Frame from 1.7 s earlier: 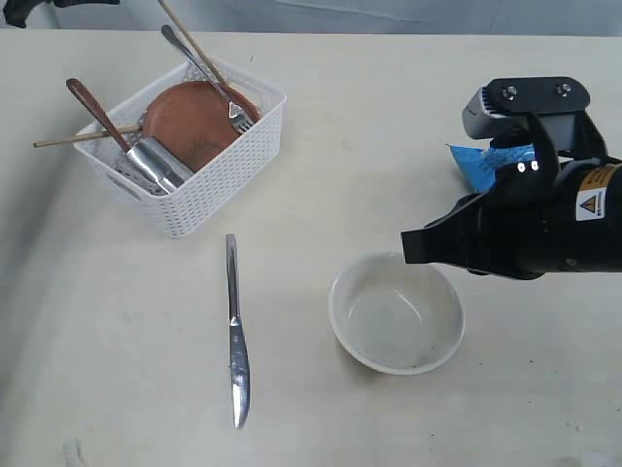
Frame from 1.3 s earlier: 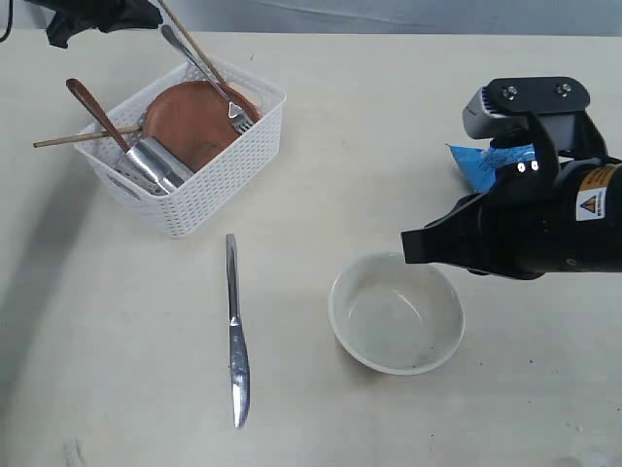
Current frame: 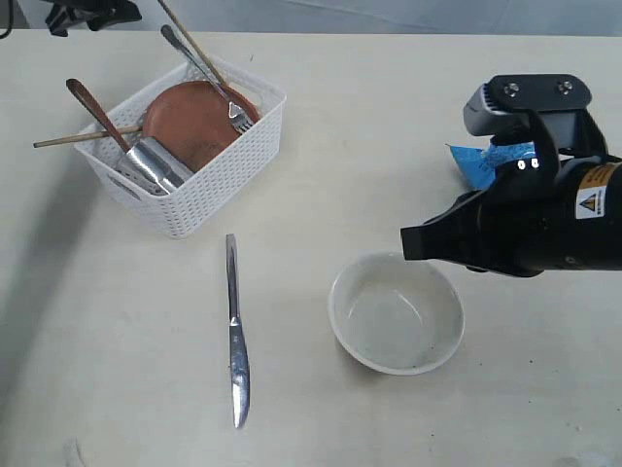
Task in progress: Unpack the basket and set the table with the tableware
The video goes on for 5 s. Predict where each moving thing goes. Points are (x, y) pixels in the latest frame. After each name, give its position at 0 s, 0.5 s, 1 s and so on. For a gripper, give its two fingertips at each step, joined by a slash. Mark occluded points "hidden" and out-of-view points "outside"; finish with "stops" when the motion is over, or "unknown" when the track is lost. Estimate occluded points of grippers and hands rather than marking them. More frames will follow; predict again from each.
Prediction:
silver fork: (209, 78) (209, 78) (207, 79) (206, 81) (205, 82) (205, 82) (205, 82) (204, 83) (197, 88) stops
robot's left gripper: (141, 12)/outside (152, 3)/outside outside outside outside outside (175, 22)/outside (184, 10)/outside (192, 0)/outside outside outside
robot's right gripper: (430, 235)/(430, 235) (430, 235)/(430, 235) (432, 241)/(432, 241) (432, 241)/(432, 241) (432, 241)/(432, 241) (432, 241)/(432, 241) (432, 241)/(432, 241) (432, 241)/(432, 241) (432, 241)/(432, 241) (433, 241)/(433, 241) (483, 197)/(483, 197)

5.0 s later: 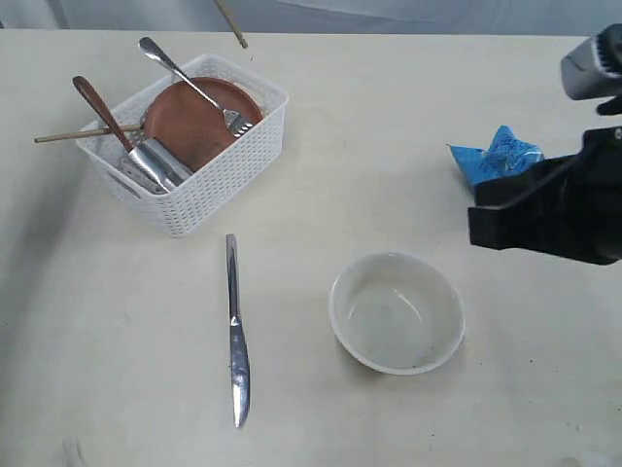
wooden chopstick: hidden (315, 129) (452, 263) (456, 257) (458, 269) (459, 289) (430, 289) (426, 300) stops
robot's left gripper: outside (317, 34)/(319, 32) (461, 122)/(464, 121) (462, 120)/(465, 119) (425, 120)/(499, 102) outside outside stops
robot's right gripper: (483, 197)/(483, 197) (593, 255)/(593, 255) (515, 293)/(566, 284) (424, 297)/(449, 289) (431, 292)/(435, 291) (437, 336)/(441, 335) (413, 332)/(417, 333) (410, 341)/(414, 341) (408, 339)/(413, 340) (393, 336)/(426, 338) (383, 334)/(435, 338)

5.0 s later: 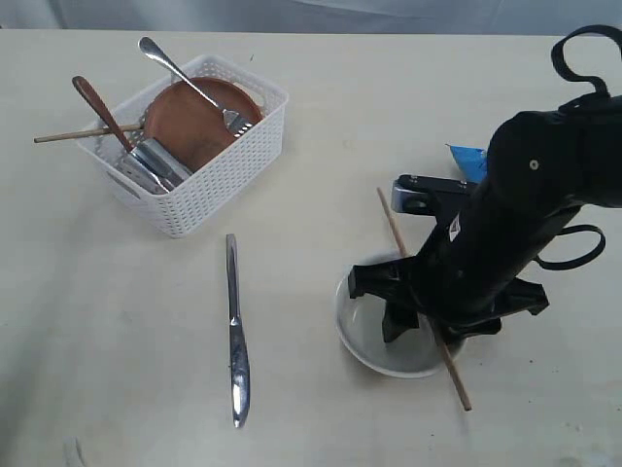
robot's left gripper: outside outside outside (51, 112)/(51, 112) (20, 78)/(20, 78) (33, 73)/(33, 73) (14, 111)/(14, 111) (3, 51)/(3, 51) outside/(13, 115) (7, 143)/(28, 123) (29, 147)/(52, 129)
robot's right gripper: (383, 334)/(435, 338) (372, 297)/(425, 300) (395, 233)/(452, 233) (451, 167)/(512, 163) (452, 170)/(512, 160) (452, 170)/(511, 159) (450, 171)/(510, 158) (451, 177)/(509, 158) (447, 167)/(505, 148) (444, 155)/(502, 138) (441, 148)/(499, 132)

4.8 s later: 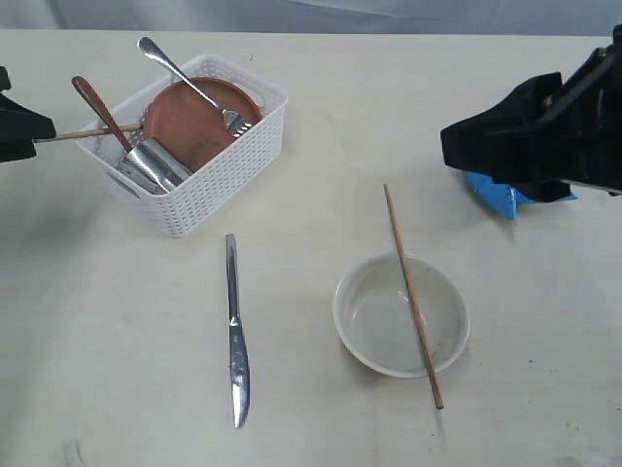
wooden chopstick: (123, 129) (123, 129) (123, 129) (123, 128) (123, 127) (117, 126) (103, 125) (88, 124) (69, 101) (52, 71) hidden
brown wooden spoon: (120, 135) (120, 135) (120, 135) (120, 135) (120, 135) (123, 134) (133, 131) (142, 128) (144, 127) stops
robot's left gripper: (29, 148)/(51, 129) (30, 144)/(52, 126) (40, 146)/(61, 128) (40, 148)/(61, 130) (53, 140)/(56, 137) (53, 138)/(56, 135) (34, 128)/(37, 126) (15, 117)/(19, 115) outside outside outside

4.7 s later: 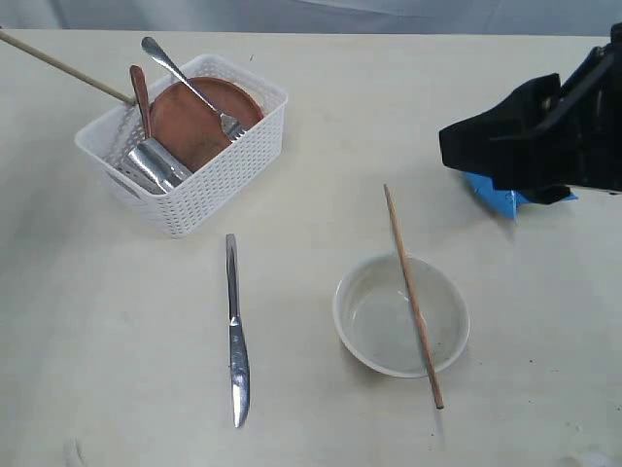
wooden chopstick: (47, 59) hidden hidden (283, 86) (341, 102) (348, 97) (349, 99) (356, 108) (389, 130) (452, 209) (405, 262)
robot's left gripper: outside outside outside (218, 15)/(222, 14) (272, 33)/(276, 31) (276, 28)/(280, 26) (276, 28)/(280, 26) (263, 38)/(298, 12) outside outside outside
robot's right gripper: (440, 149)/(498, 129) (440, 149)/(498, 129) (512, 141)/(576, 111) (498, 166)/(554, 123) (417, 206)/(464, 133) (368, 176)/(406, 109) (369, 152)/(378, 138) (370, 150)/(375, 144) (395, 164)/(402, 161) (438, 271)/(446, 271) (387, 306)/(395, 306)

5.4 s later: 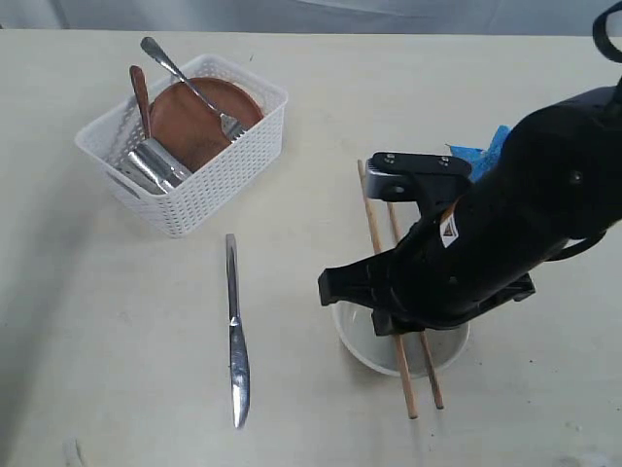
robot's right gripper: (376, 324)/(384, 323) (376, 328)/(384, 327) (383, 320)/(391, 320) (382, 324)/(389, 324) (381, 324)/(389, 323) (378, 319)/(385, 319) (383, 330)/(390, 330) (376, 332)/(397, 329) (370, 333)/(403, 329) (367, 321)/(401, 318) (373, 302)/(408, 298)

